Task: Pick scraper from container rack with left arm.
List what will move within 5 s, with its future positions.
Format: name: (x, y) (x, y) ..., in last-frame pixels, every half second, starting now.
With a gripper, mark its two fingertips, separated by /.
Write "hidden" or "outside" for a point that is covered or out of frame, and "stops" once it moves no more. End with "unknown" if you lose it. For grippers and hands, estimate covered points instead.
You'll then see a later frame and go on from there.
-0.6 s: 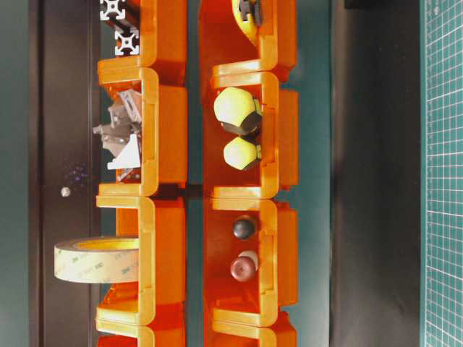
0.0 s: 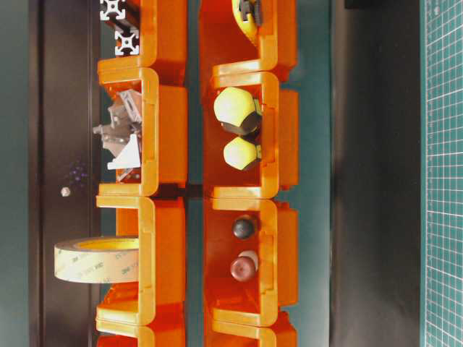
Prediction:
scraper with wooden handle: hidden hidden hidden hidden hidden hidden hidden hidden hidden (265, 179) (309, 172)
black robot gripper: outside outside outside outside outside outside outside outside outside (122, 233)/(166, 243) (185, 214)/(226, 225)

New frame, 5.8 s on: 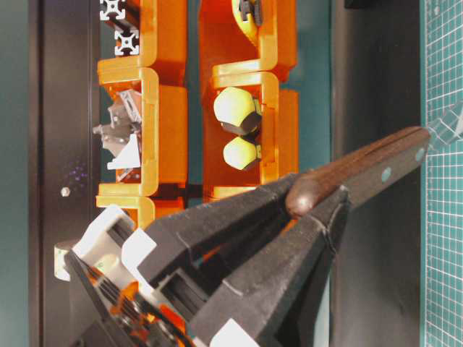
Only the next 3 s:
scraper with wooden handle: (394, 158) (435, 229) (457, 171) hidden hidden hidden hidden
black robot gripper: (307, 176)/(343, 191) (351, 238)/(366, 250) outside outside outside outside outside

